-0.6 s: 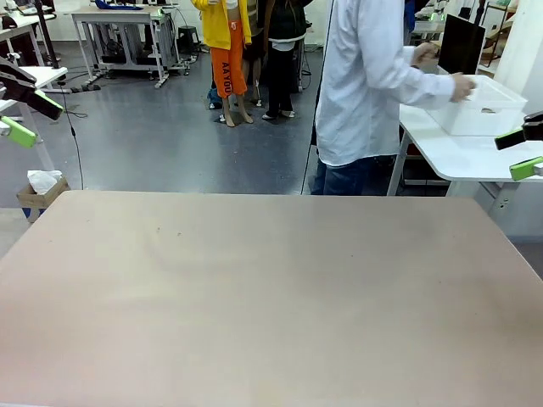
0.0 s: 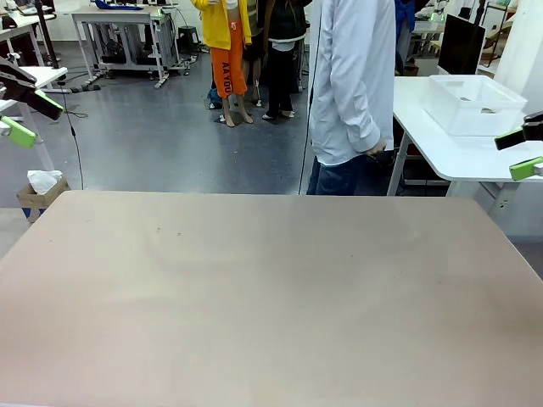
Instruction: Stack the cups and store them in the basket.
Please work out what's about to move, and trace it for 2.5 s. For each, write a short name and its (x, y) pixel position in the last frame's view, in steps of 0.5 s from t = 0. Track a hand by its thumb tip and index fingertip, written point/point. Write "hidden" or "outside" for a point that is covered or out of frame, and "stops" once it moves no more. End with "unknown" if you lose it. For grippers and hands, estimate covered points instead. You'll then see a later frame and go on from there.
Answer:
hand on the right: (384, 147)/(381, 152) (373, 157)/(369, 162) (364, 156)/(360, 161) (358, 154)/(354, 160) stops

